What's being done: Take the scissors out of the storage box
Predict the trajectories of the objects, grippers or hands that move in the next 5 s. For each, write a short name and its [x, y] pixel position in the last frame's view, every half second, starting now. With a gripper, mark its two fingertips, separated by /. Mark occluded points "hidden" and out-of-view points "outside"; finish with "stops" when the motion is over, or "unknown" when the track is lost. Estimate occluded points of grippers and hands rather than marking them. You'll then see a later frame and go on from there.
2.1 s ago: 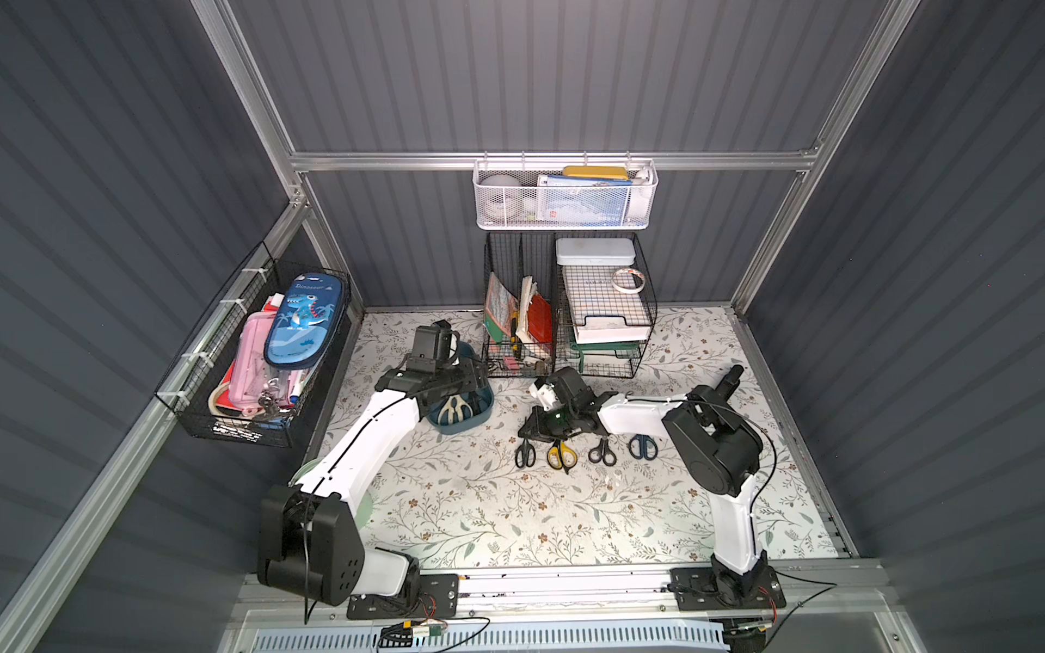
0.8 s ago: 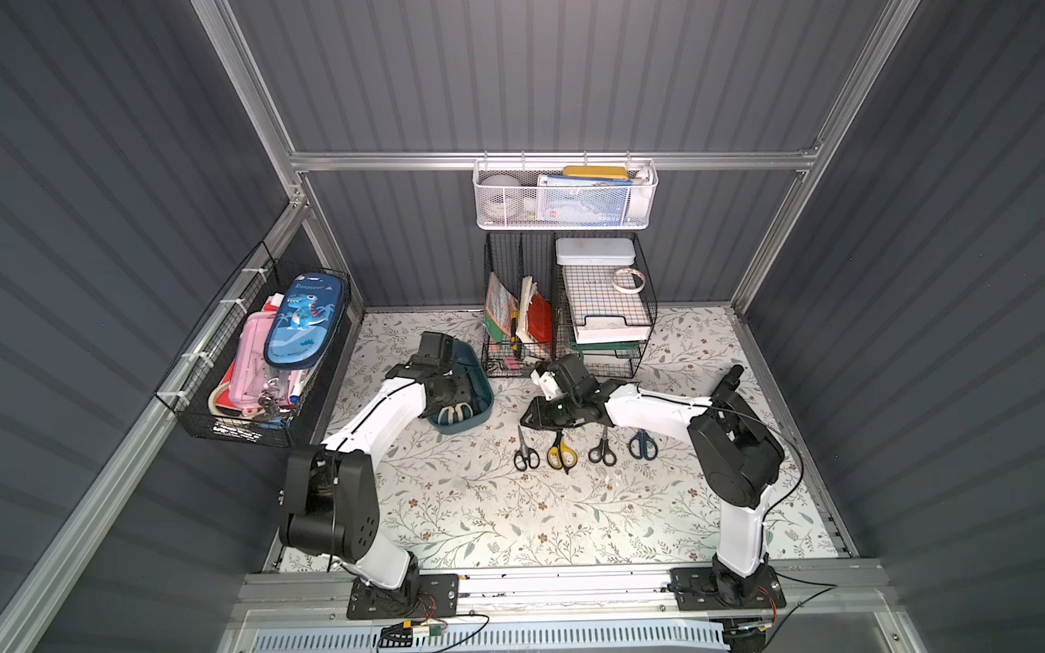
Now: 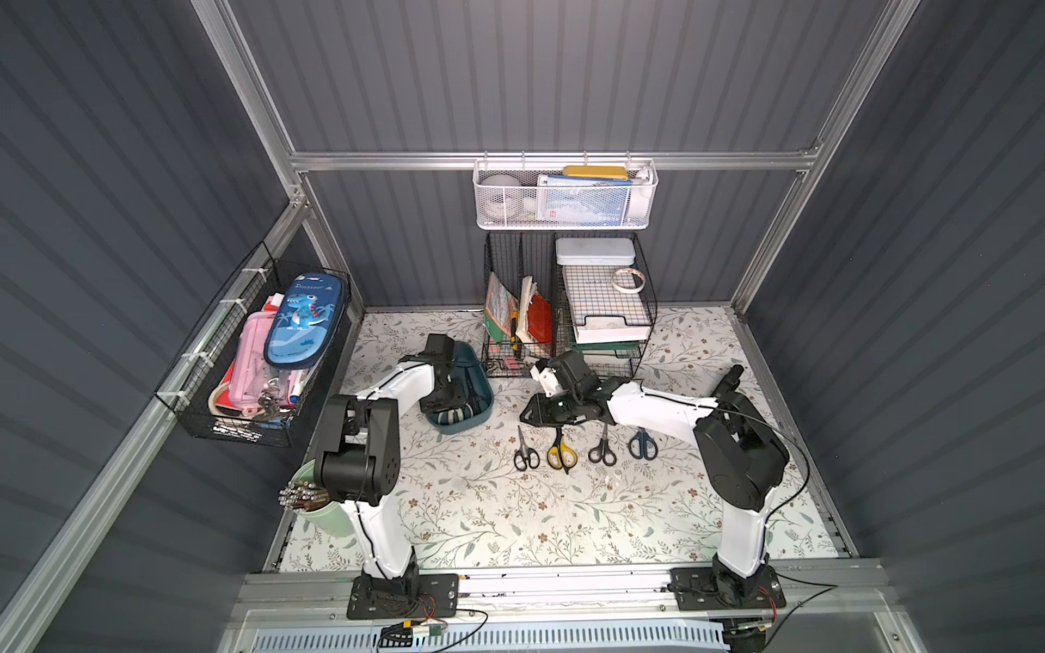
cream-handled scissors: [452, 403] [454, 402] [454, 398] [454, 394] [454, 392] [454, 392] [454, 392] [454, 389] [456, 375] [466, 371] [474, 373]
left gripper: [447, 408]/[460, 405] [449, 405]/[462, 402] [448, 399]/[461, 396] [445, 396]/[458, 392] [445, 387]/[457, 384] [448, 384]/[459, 382] [449, 385]/[457, 383] [450, 382]/[456, 380] [453, 364]/[459, 362] [465, 358]/[470, 354] [474, 359]/[479, 354]
right gripper: [519, 416]/[526, 424] [519, 416]/[526, 424] [517, 415]/[523, 423] [513, 412]/[520, 420] [510, 409]/[517, 417] [511, 409]/[517, 418] [511, 410]/[518, 418] [508, 406]/[514, 415] [492, 388]/[496, 402] [483, 378]/[485, 395] [483, 380]/[484, 392]

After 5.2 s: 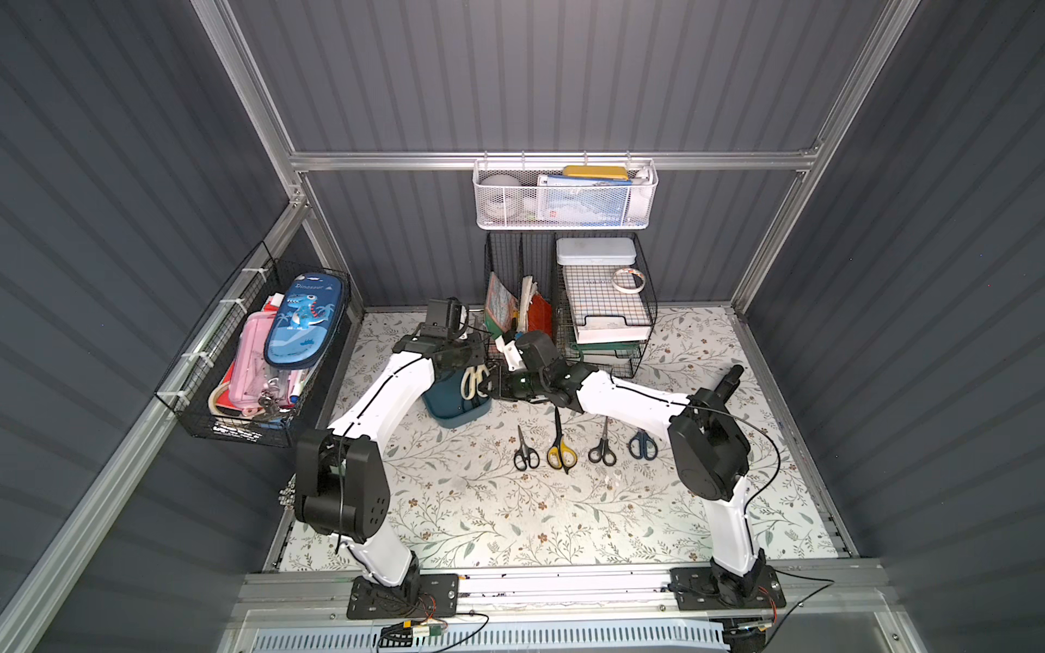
cream-handled scissors: [475, 374] [484, 375] [490, 379] [490, 384] [488, 402] [474, 430] [481, 434] stops
large black scissors: [469, 384] [468, 384] [467, 384] [462, 385] [447, 382] stops
left gripper: [475, 359]/[480, 354] [452, 371]/[458, 363] [434, 393]/[444, 385] [424, 406]/[434, 400] [408, 403]/[418, 398] [411, 389]/[420, 384] [417, 380]/[425, 375] [420, 379]/[428, 374] [420, 379]/[428, 374] [421, 381]/[430, 375] [430, 383]/[443, 377]
right gripper: [483, 382]/[485, 392] [489, 386]/[491, 394] [493, 392]/[495, 398] [493, 399]/[495, 406] [493, 416]/[496, 423] [476, 450]/[479, 456] [481, 455]/[484, 462] [485, 454]/[488, 461] [485, 456]/[490, 464] [487, 449]/[490, 460] [490, 445]/[494, 456]

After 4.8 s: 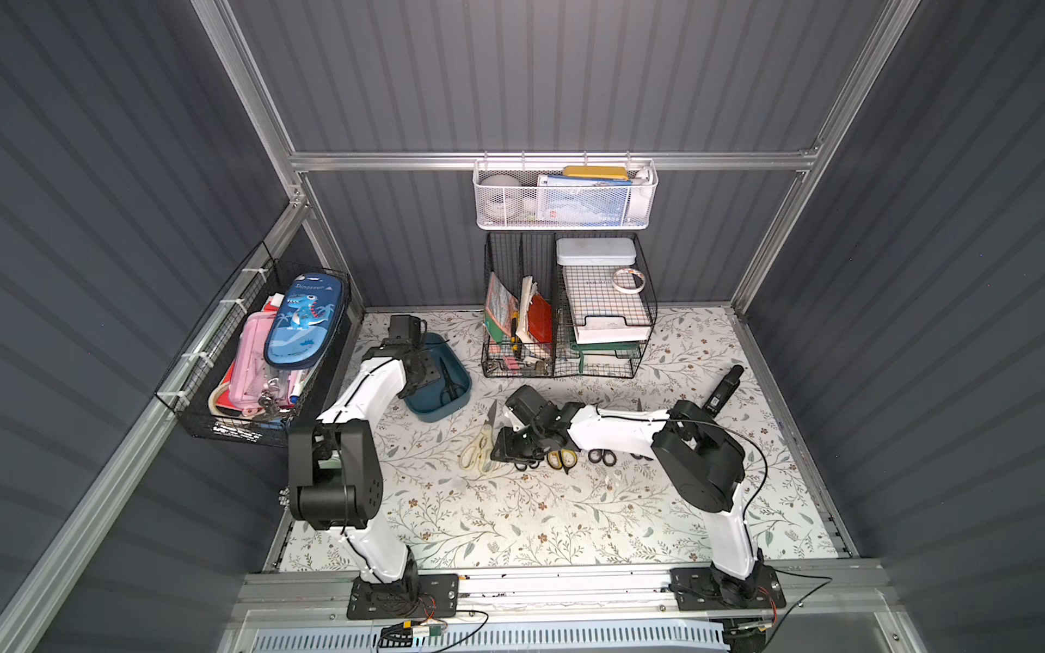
large black scissors: [447, 382] [447, 382] [447, 381] [446, 378] [454, 352] [485, 354] [500, 359] [505, 361] [508, 361] [509, 368] [509, 372]
left gripper: [428, 382]/[439, 375] [434, 385]/[448, 380] [436, 387]/[448, 383] [437, 382]/[446, 379] [450, 359]/[455, 354] [477, 358]/[480, 352] [491, 363]/[494, 357] [496, 367]/[498, 358] [478, 368]/[481, 354] [431, 389]/[439, 379] [414, 405]/[424, 399]
right gripper: [490, 449]/[493, 460] [490, 438]/[495, 450] [489, 432]/[493, 444] [487, 430]/[492, 441] [489, 408]/[495, 422] [507, 378]/[512, 394] [507, 368]/[511, 383] [505, 368]/[507, 380] [508, 372]/[510, 379] [509, 379]/[511, 386] [509, 383]/[511, 390]

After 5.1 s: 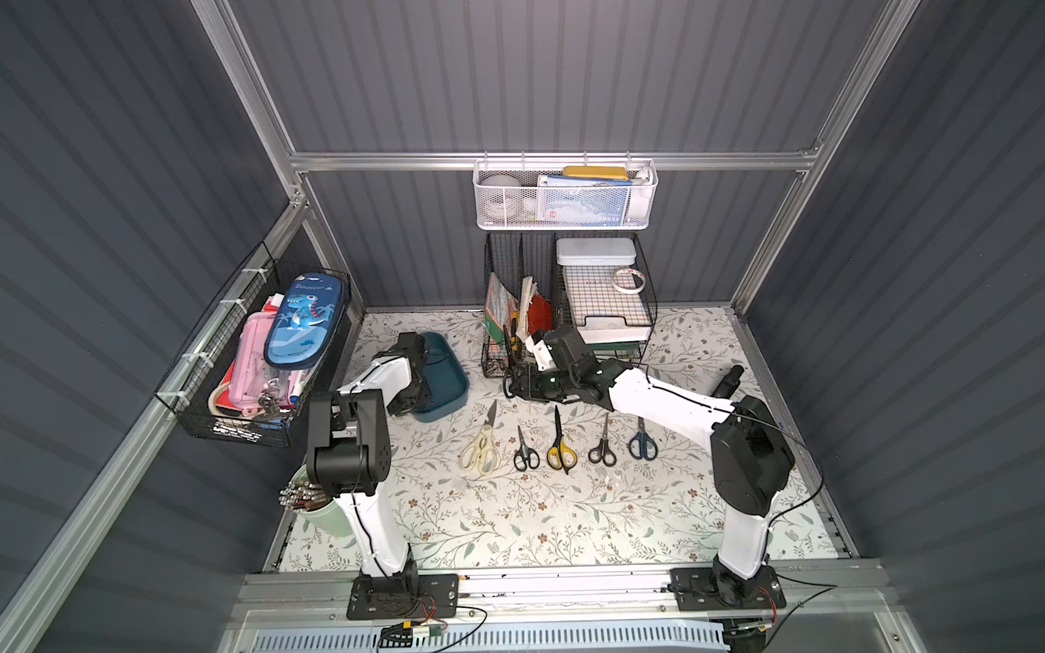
teal storage box: [431, 375] [429, 349] stops
large black scissors: [509, 372] [509, 377] [485, 388] [465, 417] [441, 430] [438, 438] stops
left gripper: [413, 408]/[423, 403] [411, 374]/[421, 371] [409, 364]/[419, 361] [411, 372]/[421, 368] [412, 379]/[421, 374] [411, 379]/[421, 374] [411, 379]/[421, 374] [412, 378]/[422, 374] [423, 374]/[433, 367] [452, 367]/[459, 354] [467, 375]/[470, 358]
right gripper: [509, 384]/[511, 390] [509, 389]/[511, 395] [486, 401]/[488, 407] [463, 432]/[465, 438] [438, 444]/[439, 451] [433, 453]/[435, 460] [430, 455]/[434, 467] [436, 454]/[439, 467] [452, 446]/[456, 462] [530, 425]/[533, 444] [650, 379]/[648, 402]

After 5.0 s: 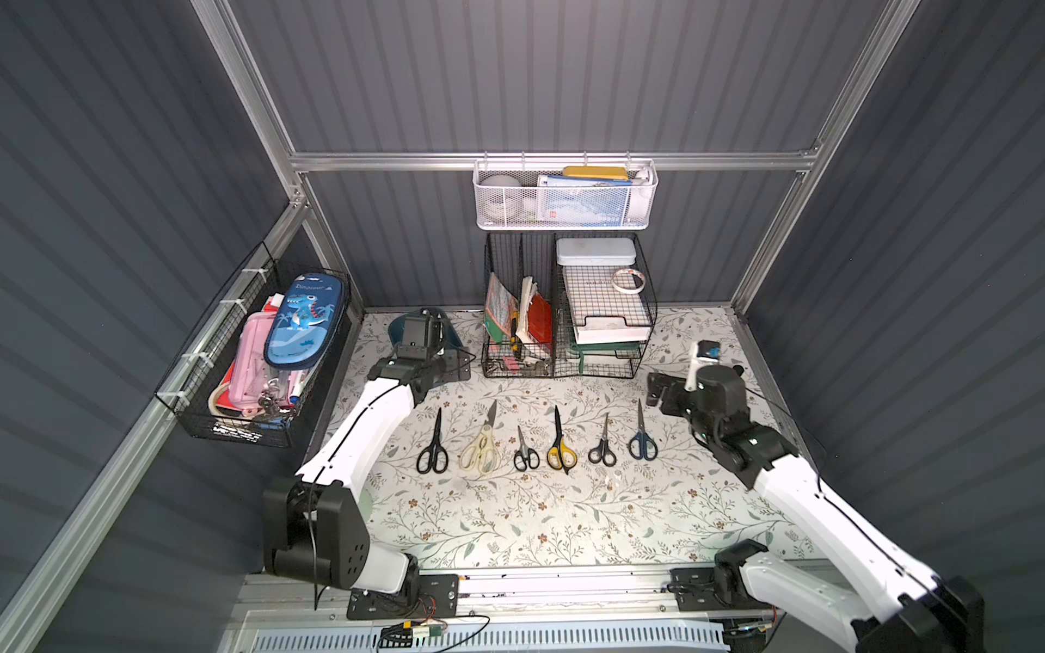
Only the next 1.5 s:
left gripper: [467, 375]/[470, 358] [459, 418]/[462, 397] [444, 416]/[442, 393] [454, 415]/[451, 392]
right gripper: [650, 379]/[648, 402] [682, 397]/[678, 418] [674, 397]/[669, 418] [676, 387]/[669, 408]

